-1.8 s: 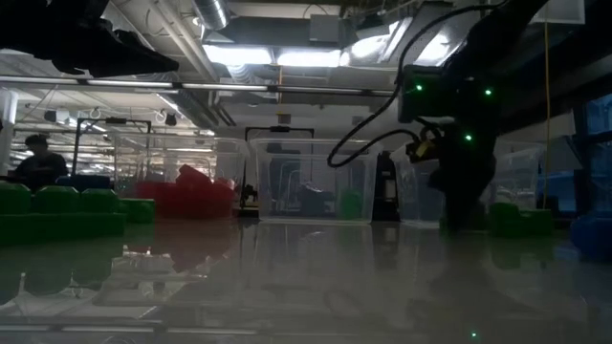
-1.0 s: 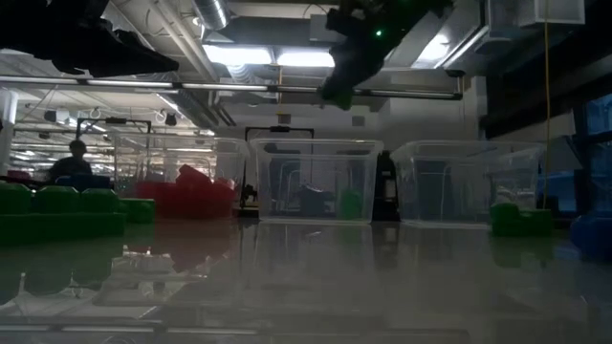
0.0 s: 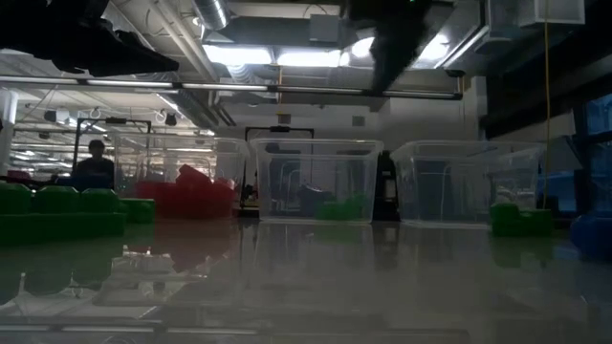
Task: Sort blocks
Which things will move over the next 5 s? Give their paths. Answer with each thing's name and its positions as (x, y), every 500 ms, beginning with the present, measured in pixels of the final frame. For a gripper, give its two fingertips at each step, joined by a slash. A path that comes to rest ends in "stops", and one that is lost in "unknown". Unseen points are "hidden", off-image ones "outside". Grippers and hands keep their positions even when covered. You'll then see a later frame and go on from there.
small green block: (505, 220) (505, 220) (505, 220) (500, 220) (471, 203) (413, 157) (351, 102) (335, 118) (320, 192) (317, 209) (317, 209)
robot's right gripper: (380, 89)/(375, 90) (512, 135)/(474, 136) (530, 177)/(481, 171) (525, 225)/(480, 213) (502, 223)/(481, 217) (398, 137)/(389, 130) (338, 87)/(339, 82) (328, 120)/(333, 115) (348, 114)/(349, 107) (425, 103)/(412, 100) (531, 141)/(534, 133)

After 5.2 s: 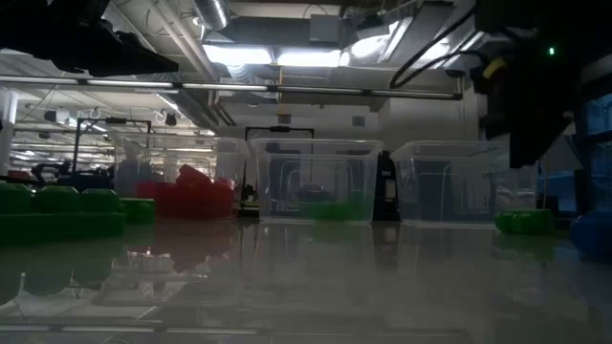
green block: (525, 223) (525, 223) (531, 223) (524, 220) (458, 181) (378, 97) (361, 138) (344, 179) (331, 211) stops
robot's left gripper: (179, 68)/(170, 68) (179, 69)/(170, 68) (179, 68)/(170, 68) (179, 68)/(170, 67) (179, 68)/(170, 68) (179, 68)/(171, 67) (178, 60)/(161, 56) (179, 61)/(163, 53) (190, 84)/(180, 77) (144, 155)/(146, 157) (129, 191)/(137, 199)
robot's right gripper: (517, 160)/(530, 158) (513, 190)/(536, 181) (504, 220)/(534, 209) (519, 225)/(532, 220) (434, 182)/(442, 180) (361, 73)/(369, 71) (341, 115)/(349, 112) (334, 138)/(344, 132) (356, 72)/(352, 67) (379, 44)/(362, 38) (423, 26)/(386, 25)

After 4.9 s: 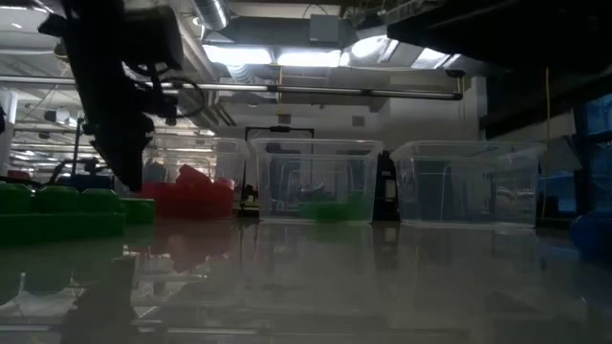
green block: (132, 210) (137, 210) (177, 176) (270, 89) (303, 109) (294, 193) (293, 210) stops
long green block: (55, 215) (55, 215) (55, 215) (55, 215) (55, 215) (55, 215) (55, 215) (55, 215) (55, 215) (55, 215) (97, 196)
robot's left gripper: (131, 183)/(139, 191) (120, 215)/(123, 224) (149, 206)/(148, 209) (278, 97)/(284, 90) (306, 107)/(315, 104) (290, 127)/(303, 125) (256, 74)/(260, 57) (138, 96)/(146, 67) (56, 150)/(76, 138) (41, 223)/(56, 228) (90, 234)/(88, 237)
robot's right gripper: (418, 20)/(386, 19) (425, 67)/(383, 57) (423, 89)/(384, 72) (417, 120)/(386, 94) (412, 120)/(386, 94) (412, 121)/(386, 95) (412, 119)/(386, 94) (412, 119)/(386, 95) (418, 119)/(387, 95) stops

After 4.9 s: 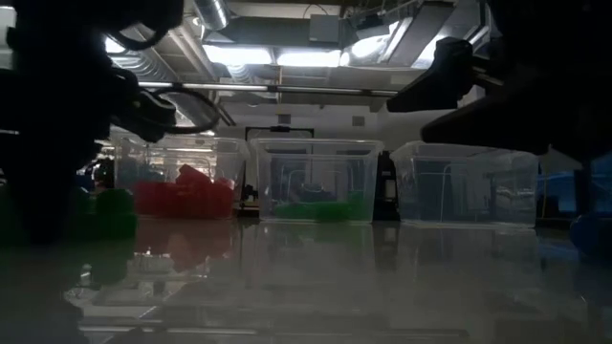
long green block: (63, 215) (230, 121) (256, 144) (281, 166) (281, 189) (275, 208) stops
green block: hidden (70, 211) (70, 211) (70, 211) (70, 211) (70, 211) (70, 211) (73, 211) (76, 211) (93, 212) (125, 212)
green block: hidden (44, 211) (44, 211) (44, 211) (44, 211) (44, 211) (44, 211) (46, 211) (48, 210) (27, 209) (19, 209)
robot's left gripper: (72, 238)/(72, 243) (236, 132)/(240, 131) (302, 77)/(310, 77) (293, 113)/(303, 113) (281, 85)/(292, 83) (187, 73)/(194, 60) (88, 146)/(91, 142) (70, 183)/(57, 180) (78, 198)/(57, 198) (71, 217)/(59, 220) (145, 198)/(133, 193)
robot's right gripper: (420, 118)/(387, 95) (419, 120)/(387, 95) (421, 128)/(388, 100) stops

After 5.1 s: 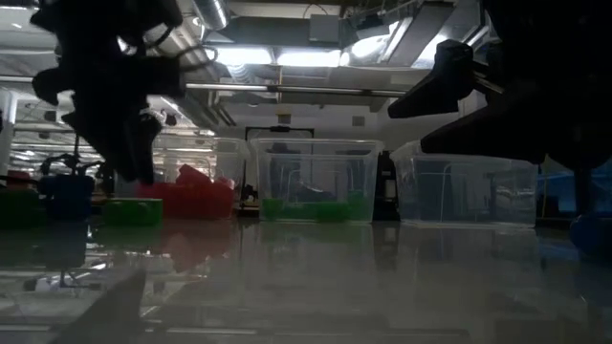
green block: (132, 212) (132, 212) (136, 212) (164, 184) (228, 115) (277, 92) (293, 144) (298, 188) (306, 201) stops
robot's left gripper: (152, 183)/(137, 179) (140, 195)/(127, 203) (135, 216)/(124, 226) (154, 215)/(150, 218) (267, 98)/(274, 95) (275, 100)/(285, 98) (292, 128)/(302, 128) (286, 113)/(301, 112) (222, 84)/(226, 71) (108, 124)/(87, 120) (64, 172)/(16, 176)

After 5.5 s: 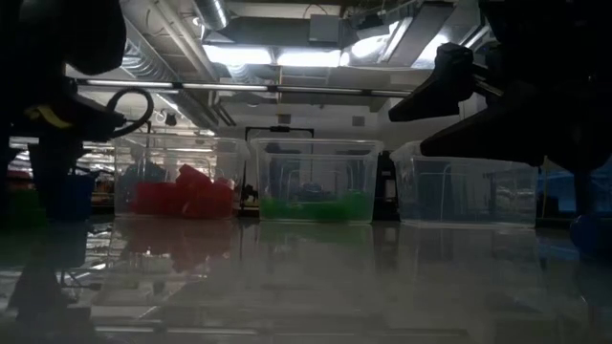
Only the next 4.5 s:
green block: (18, 209) (38, 193) (58, 176) (125, 145) (261, 94) (289, 135) (288, 188) (283, 196) stops
robot's left gripper: (49, 205)/outside (39, 212)/(11, 217) (50, 205)/(28, 208) (179, 139)/(170, 135) (295, 80)/(298, 76) (298, 105)/(304, 105) (292, 117)/(303, 117) (284, 85)/(293, 78) (216, 86)/(209, 63) (37, 70)/(30, 2)
robot's right gripper: (420, 134)/(389, 105) (420, 134)/(389, 105) (420, 134)/(389, 105) (420, 135)/(390, 106) (420, 136)/(390, 107) (419, 136)/(390, 107) (419, 136)/(390, 107) (417, 129)/(388, 102) (413, 120)/(386, 95) (412, 117)/(386, 93)

